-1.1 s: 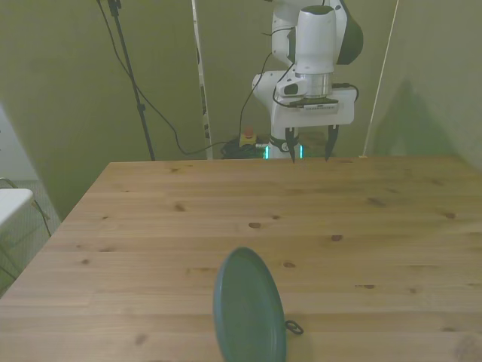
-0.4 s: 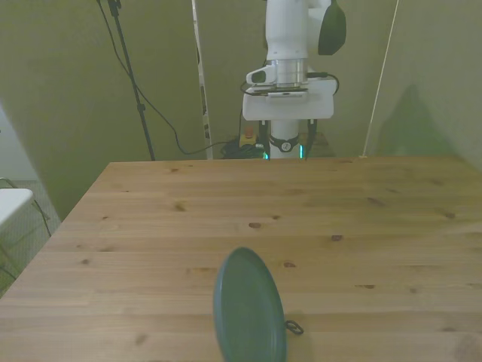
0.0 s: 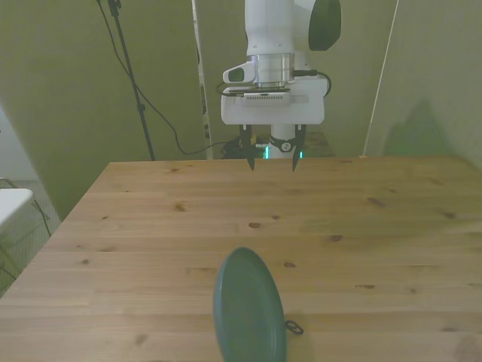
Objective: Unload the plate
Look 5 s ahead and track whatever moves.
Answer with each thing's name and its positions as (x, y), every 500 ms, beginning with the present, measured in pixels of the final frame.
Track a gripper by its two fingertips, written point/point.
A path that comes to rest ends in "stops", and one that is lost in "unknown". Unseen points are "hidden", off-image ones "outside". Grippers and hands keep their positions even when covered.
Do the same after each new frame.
green plate: (250, 320) (250, 320) (250, 320) (250, 320) (250, 320) (250, 320) (250, 320) (250, 320) (252, 321) (270, 310) (336, 255)
gripper: (253, 169)/(290, 170) (235, 162)/(275, 165) (203, 205)/(246, 215) (222, 230)/(273, 243) (220, 236)/(271, 255) (214, 244)/(265, 265) (214, 249)/(265, 271) (216, 252)/(255, 269) (224, 256)/(242, 264) (231, 258)/(231, 258) (251, 209)/(251, 209)

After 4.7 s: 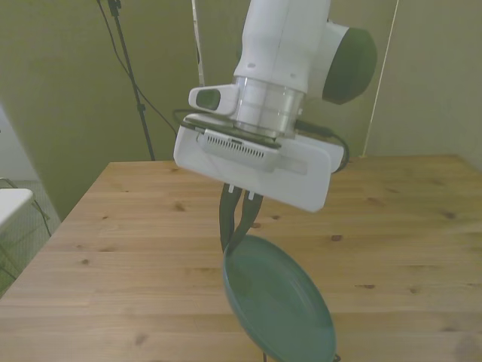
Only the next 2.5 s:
green plate: (280, 303) (374, 223) (341, 221) (309, 219) (298, 221) (293, 222)
gripper: (230, 250)/(230, 250) (300, 174)/(300, 174) (302, 153)/(302, 153) (271, 200)/(271, 200) (257, 212)/(257, 212) (254, 212)/(254, 212)

